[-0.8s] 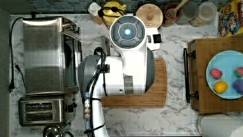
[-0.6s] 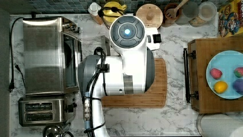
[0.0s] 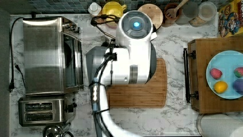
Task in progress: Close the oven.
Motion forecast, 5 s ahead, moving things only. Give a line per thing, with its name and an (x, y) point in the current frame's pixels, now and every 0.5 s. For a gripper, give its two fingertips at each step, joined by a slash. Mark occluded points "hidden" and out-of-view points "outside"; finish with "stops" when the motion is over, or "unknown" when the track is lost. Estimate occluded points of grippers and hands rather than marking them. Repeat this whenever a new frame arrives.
gripper: (126, 51)/(122, 49) (128, 49)/(125, 49) (136, 59)/(133, 59) (122, 61)/(119, 62) (114, 55)/(111, 56) (114, 64)/(111, 64) (112, 69)/(110, 70) (112, 68)/(109, 68) (111, 67)/(109, 67) (109, 66)/(107, 66) (107, 63)/(104, 64)

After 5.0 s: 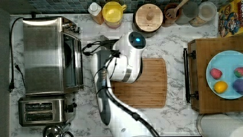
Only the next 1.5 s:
gripper: (107, 63)/(104, 64) (90, 61)/(86, 62) (73, 65)/(70, 66) (66, 66)/(63, 67)

